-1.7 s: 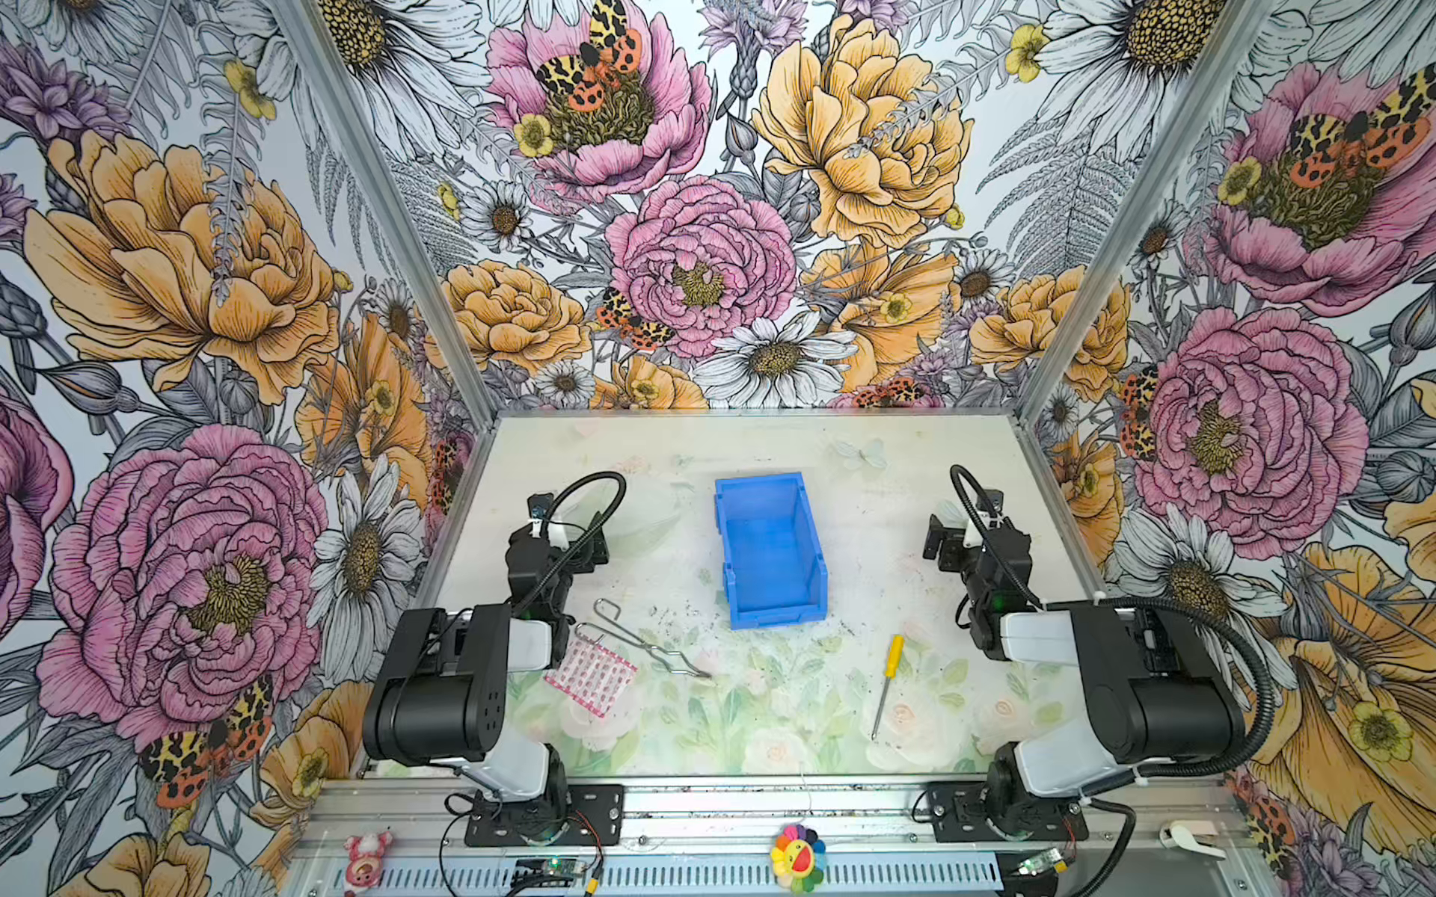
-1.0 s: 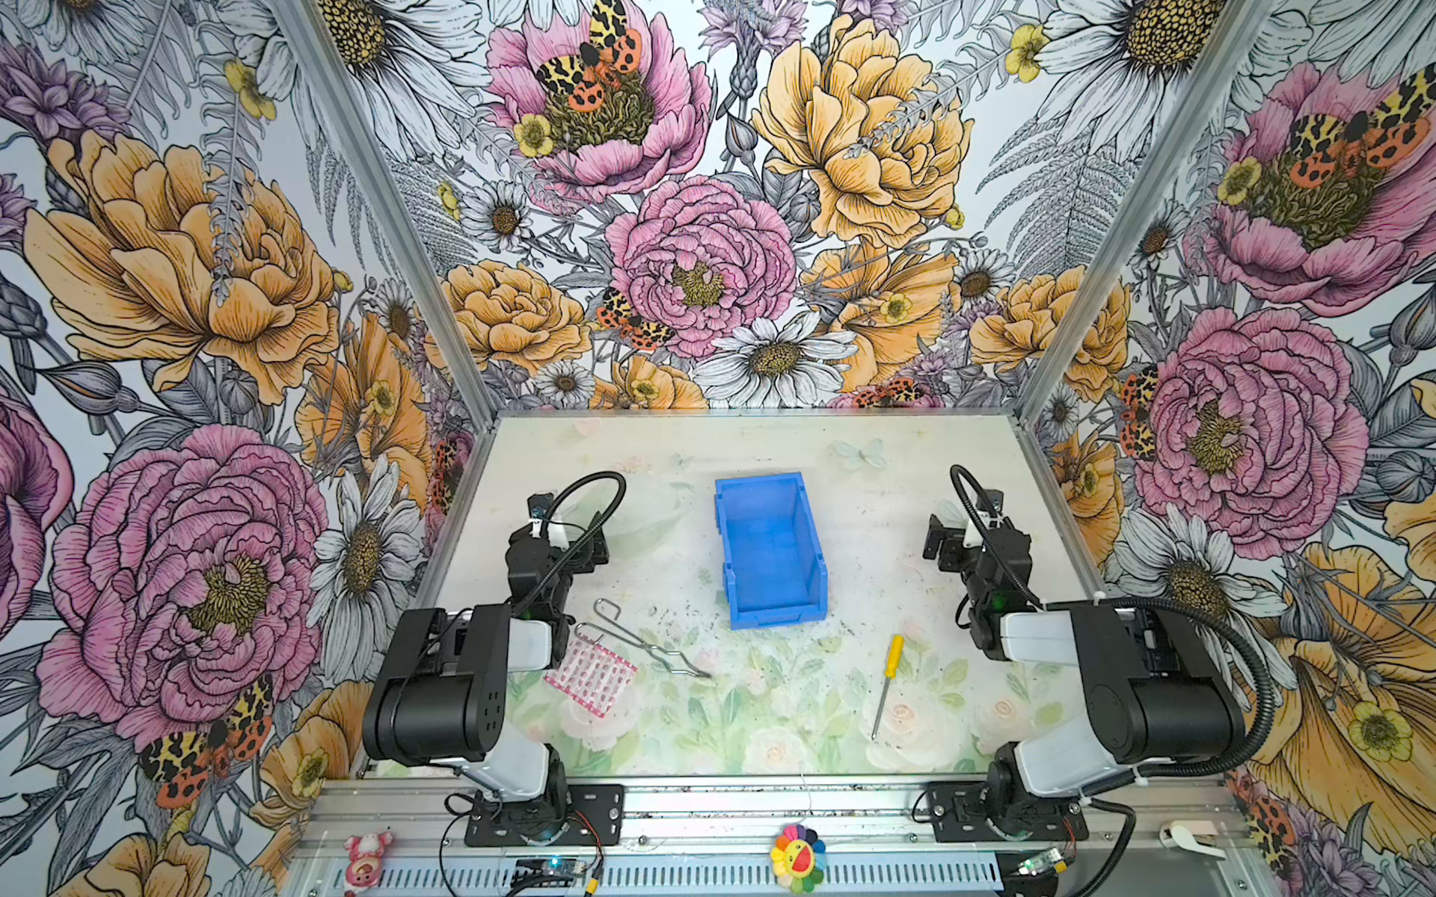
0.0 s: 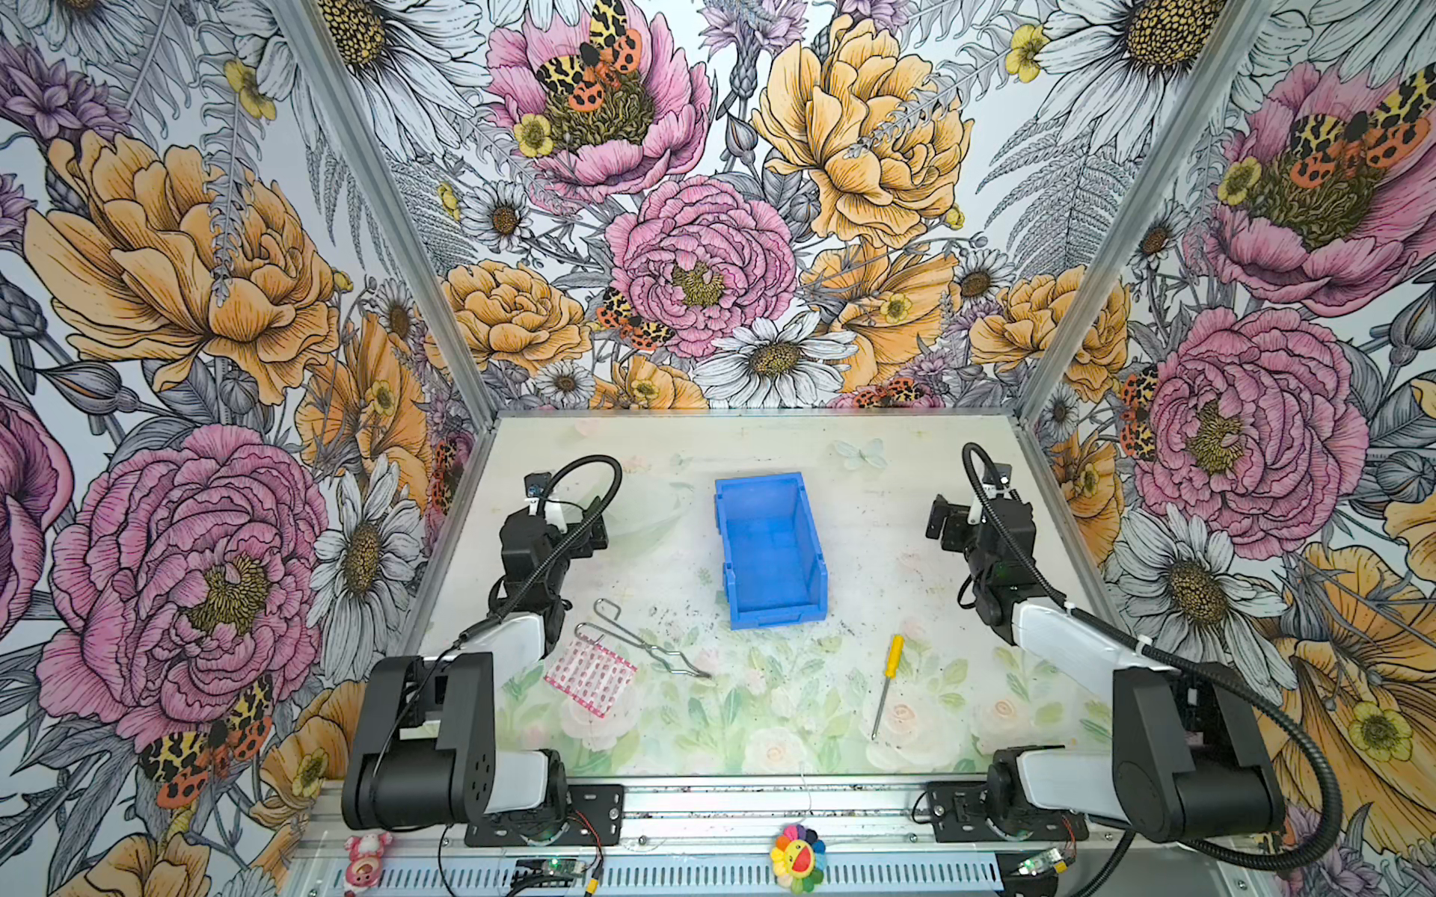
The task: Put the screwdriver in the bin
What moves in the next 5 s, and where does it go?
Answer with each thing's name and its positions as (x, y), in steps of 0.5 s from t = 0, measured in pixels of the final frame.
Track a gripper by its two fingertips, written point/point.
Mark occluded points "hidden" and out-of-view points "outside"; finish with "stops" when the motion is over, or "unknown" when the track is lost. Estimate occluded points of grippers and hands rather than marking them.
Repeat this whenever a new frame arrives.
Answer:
yellow-handled screwdriver: (886, 682) (886, 682) (886, 682) (887, 685) (863, 666) (793, 570) (776, 541) (768, 541) (765, 552) stops
robot's left gripper: (543, 504)/(599, 501) (583, 517)/(640, 517) (659, 540)/(711, 560) (670, 551)/(721, 574) (670, 551)/(722, 574) (665, 548)/(718, 572) (665, 551)/(718, 577) stops
robot's right gripper: (939, 499)/(998, 507) (895, 552)/(950, 570) (863, 626)/(917, 639) (877, 647)/(894, 650) (857, 625)/(865, 625) (770, 524)/(779, 522) (766, 501)/(774, 500) (756, 510)/(764, 508) (756, 527)/(764, 525) stops

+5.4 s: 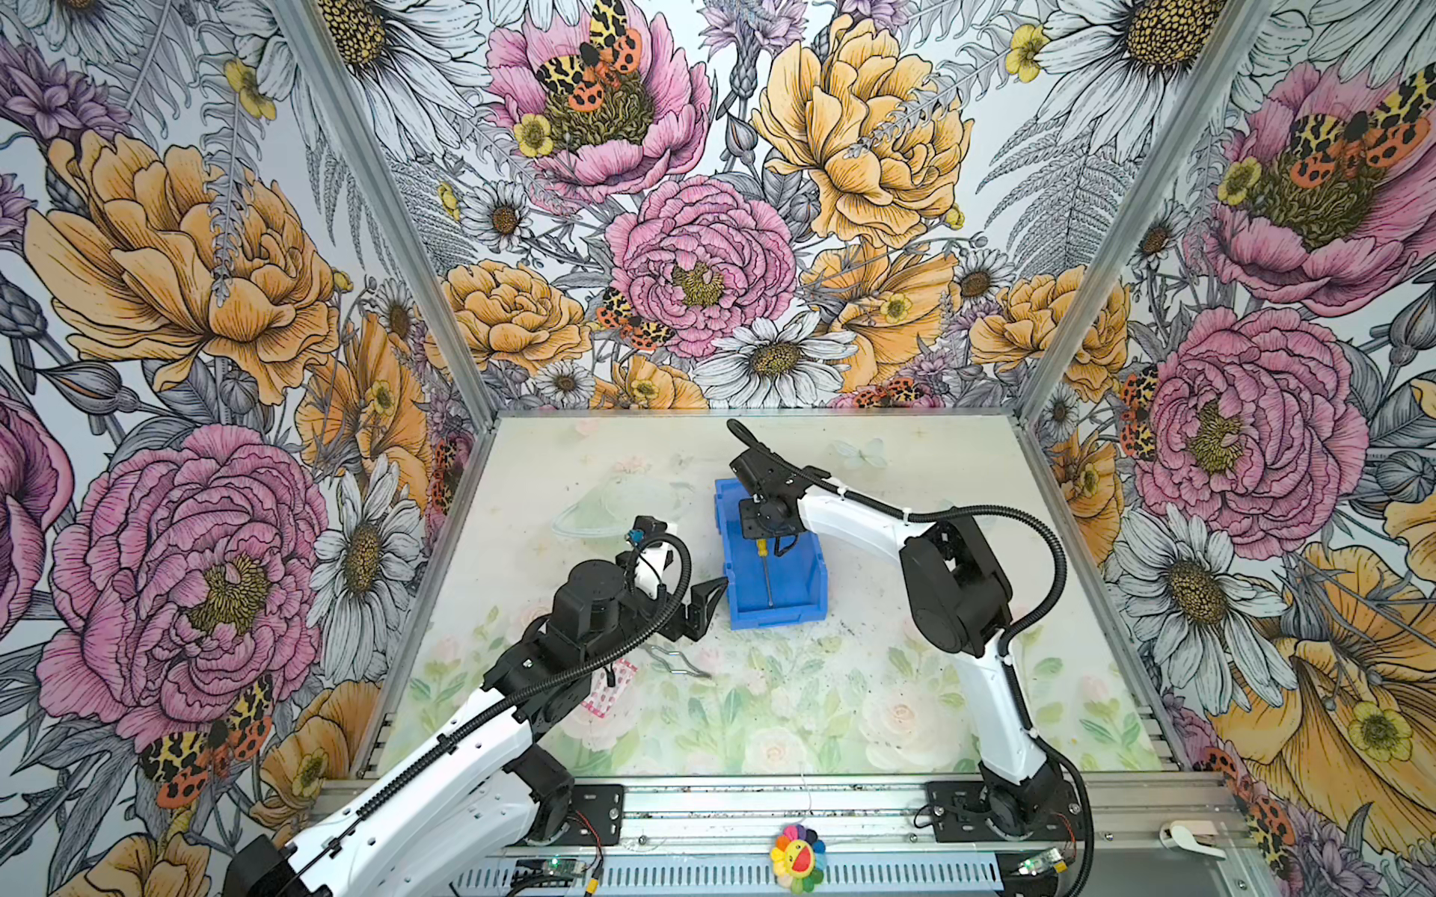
robot's left gripper: (674, 555)/(726, 582) (670, 555)/(723, 580) (660, 554)/(715, 576) (642, 566)/(700, 581) (602, 566)/(664, 570) (558, 553)/(621, 553) (540, 568)/(601, 566) (545, 553)/(604, 551) (551, 536)/(609, 535) (554, 519)/(611, 518) (550, 515)/(606, 513)
robot's right gripper: (754, 523)/(769, 521) (746, 497)/(765, 495) (765, 505)/(794, 501) (795, 528)/(847, 515) (841, 545)/(903, 528) (946, 550)/(1019, 556) (961, 584)/(1030, 586) (940, 568)/(1004, 571) (935, 546)/(996, 549) (929, 525)/(987, 526) (927, 526)/(983, 528)

